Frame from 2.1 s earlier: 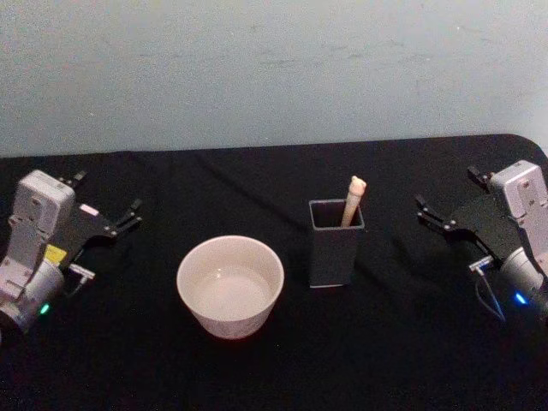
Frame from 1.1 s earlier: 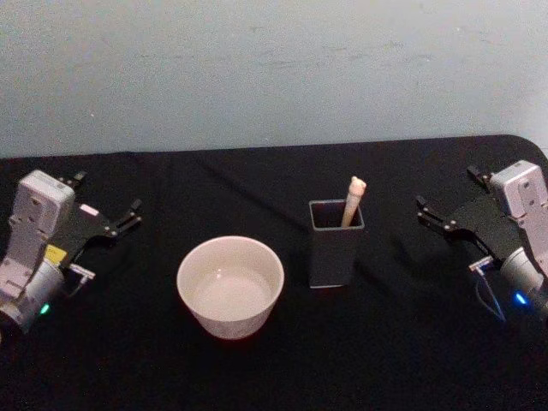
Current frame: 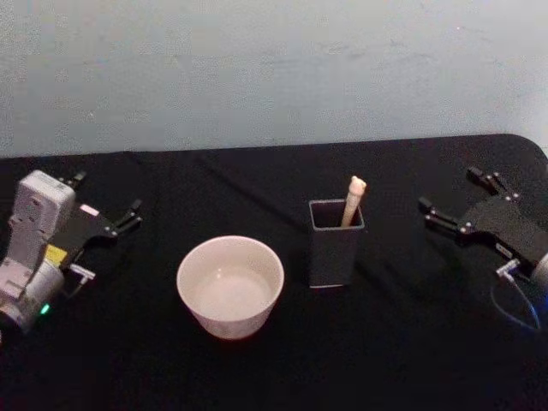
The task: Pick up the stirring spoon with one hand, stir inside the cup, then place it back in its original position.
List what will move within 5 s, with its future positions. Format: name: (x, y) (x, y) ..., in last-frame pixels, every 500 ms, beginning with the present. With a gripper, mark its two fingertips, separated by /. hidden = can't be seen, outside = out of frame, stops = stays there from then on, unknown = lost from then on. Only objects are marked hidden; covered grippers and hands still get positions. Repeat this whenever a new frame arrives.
metal spoon with cream handle: (345, 224) (345, 224) (345, 224) (345, 224) (345, 224) (345, 224) (345, 224) (346, 224) (349, 222) (349, 220) (350, 208)
robot's right gripper: (425, 201)/(472, 172) (385, 222)/(426, 186) (351, 212)/(391, 180) (339, 204)/(378, 177) (337, 200)/(377, 175) (337, 200)/(377, 175) (338, 199)/(376, 175) (346, 193)/(367, 180) (354, 190)/(363, 184) (354, 190)/(363, 184) (352, 180)/(361, 174)

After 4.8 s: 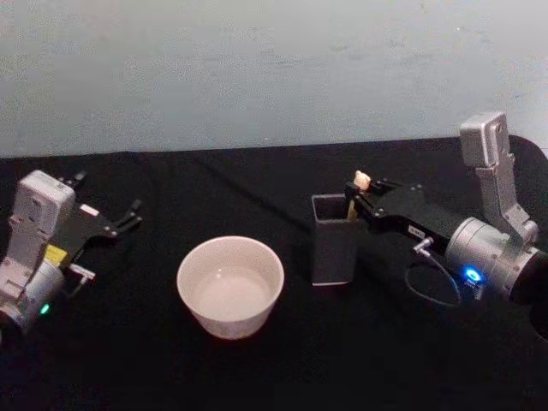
metal spoon with cream handle: (349, 219) (351, 190) (353, 148) (314, 144) (276, 172) (262, 225) (246, 259) (225, 269) (218, 256) (237, 247) (249, 247)
robot's right gripper: (353, 186)/(362, 181) (357, 158)/(366, 153) (366, 104)/(376, 98) (337, 87)/(347, 82) (282, 127)/(291, 121) (262, 187)/(270, 179) (245, 223)/(252, 214) (216, 240)/(224, 230) (207, 219)/(215, 210) (232, 204)/(240, 196) (250, 222)/(258, 213)

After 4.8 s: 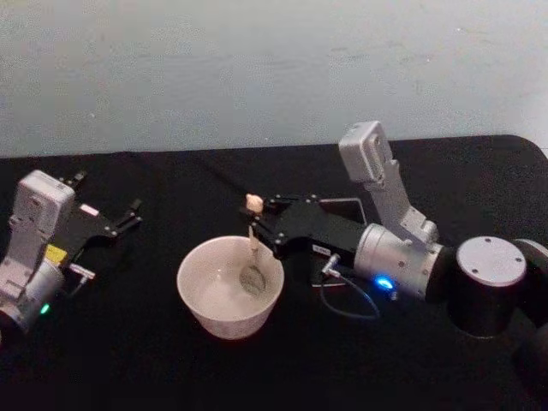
metal spoon with cream handle: (253, 247) (241, 248) (229, 249) (217, 250) (235, 254) (254, 259) (246, 255) (232, 250) (226, 244) (250, 247) (243, 268)
robot's right gripper: (246, 210)/(254, 201) (242, 241)/(249, 231) (213, 240)/(220, 230) (210, 212)/(218, 204) (232, 196)/(240, 189) (252, 214)/(260, 206) (230, 242)/(237, 233) (202, 232)/(210, 223) (215, 204)/(224, 196) (244, 204)/(253, 196) (241, 236)/(249, 227)

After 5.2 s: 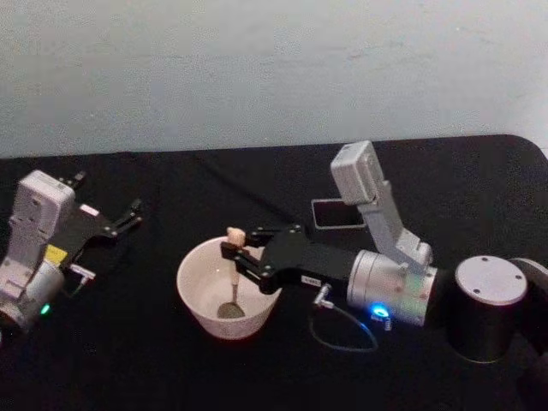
metal spoon with cream handle: (234, 279) (210, 266) (223, 241) (247, 241) (238, 245) (230, 249) (238, 240) (261, 220) (296, 183) (321, 170) (339, 173)
robot's right gripper: (228, 245)/(236, 236) (196, 232)/(204, 223) (211, 198)/(220, 191) (242, 208)/(251, 200) (226, 245)/(233, 236) (214, 220)/(222, 211) (227, 205)/(236, 197) (257, 178)/(266, 173) (299, 137)/(309, 134) (354, 107)/(363, 105) (378, 113)/(387, 111)

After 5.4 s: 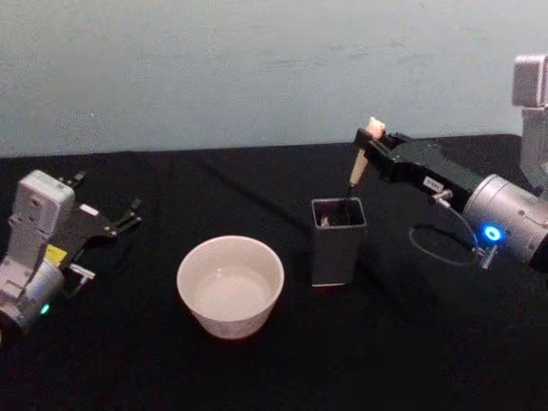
metal spoon with cream handle: (354, 175) (345, 196) (343, 211) (343, 215) (344, 217) (345, 220) (345, 223) stops
robot's right gripper: (364, 134)/(373, 132) (351, 157)/(360, 154) (349, 175)/(357, 171) (352, 184)/(361, 181) (353, 188)/(362, 185) (353, 188)/(361, 185) (349, 188)/(363, 184) (339, 191)/(372, 181) (339, 175)/(380, 162) (395, 128)/(448, 117) (392, 201)/(444, 187)

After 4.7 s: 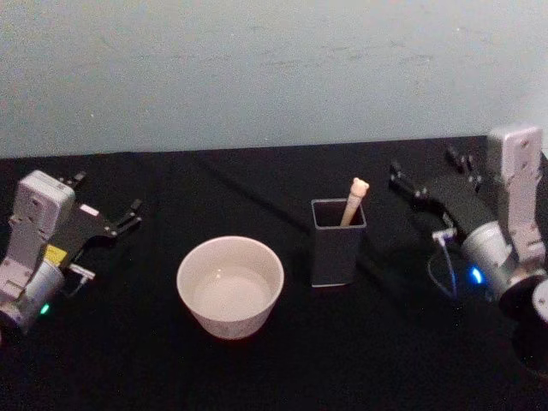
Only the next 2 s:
robot's right gripper: (398, 165)/(451, 152) (392, 205)/(443, 190) stops

